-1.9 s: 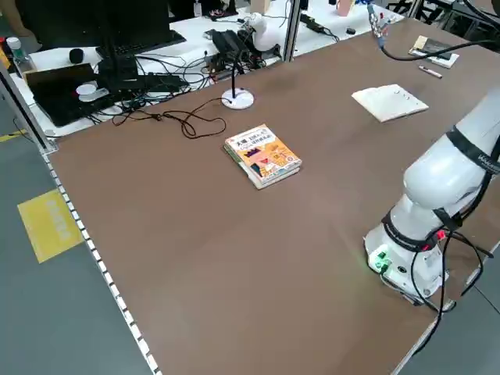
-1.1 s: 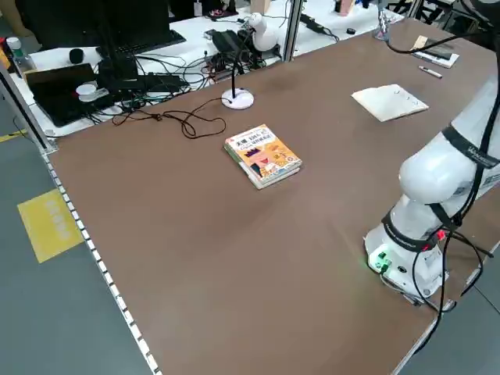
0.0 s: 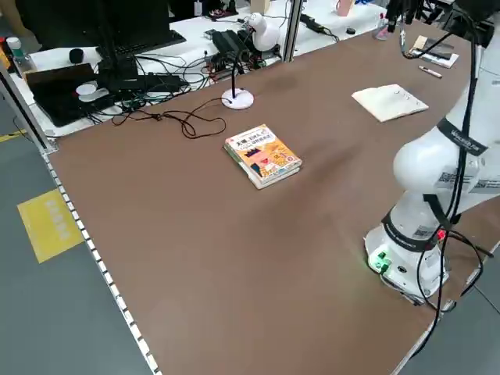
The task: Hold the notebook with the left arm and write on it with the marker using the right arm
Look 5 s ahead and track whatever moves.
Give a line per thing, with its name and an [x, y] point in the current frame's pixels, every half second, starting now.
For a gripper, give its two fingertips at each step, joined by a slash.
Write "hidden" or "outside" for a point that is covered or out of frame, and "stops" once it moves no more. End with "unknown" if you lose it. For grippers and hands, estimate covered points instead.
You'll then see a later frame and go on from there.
robot's left gripper: [408, 23]/[392, 31] [414, 44]/[398, 51] [411, 59]/[394, 66] [403, 72]/[386, 77] [395, 83]/[379, 88] [389, 88]/[373, 93] [380, 89]/[364, 94] [375, 95]/[360, 100] [373, 100]/[359, 105] [371, 99]/[356, 104] [368, 99]/[354, 104]

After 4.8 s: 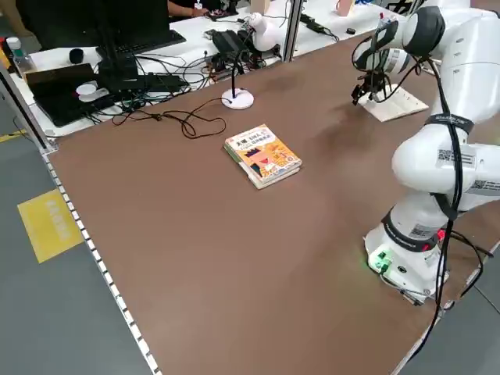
robot's right gripper: outside outside outside outside outside outside [432, 5]/[434, 13] [427, 35]/[429, 41] [430, 50]/[431, 56] [430, 55]/[431, 61] [430, 63]/[431, 69]

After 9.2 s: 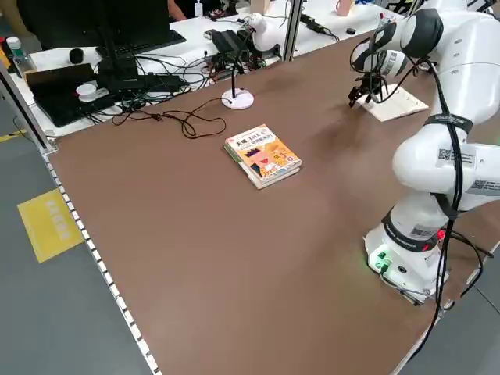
white marker pen: [430, 72] [429, 69] [428, 67] [425, 65] [419, 63] [414, 65] [410, 69] [411, 77] [413, 82] [415, 87] [417, 90]
robot's right gripper: [430, 71]/[429, 72] [431, 72]/[430, 73] [430, 71]/[429, 71] [423, 67]/[421, 66] [414, 64]/[412, 62] [410, 67]/[407, 65] [408, 80]/[405, 77] [411, 85]/[409, 83] [412, 85]/[409, 83] [415, 90]/[412, 87] [418, 94]/[415, 91]

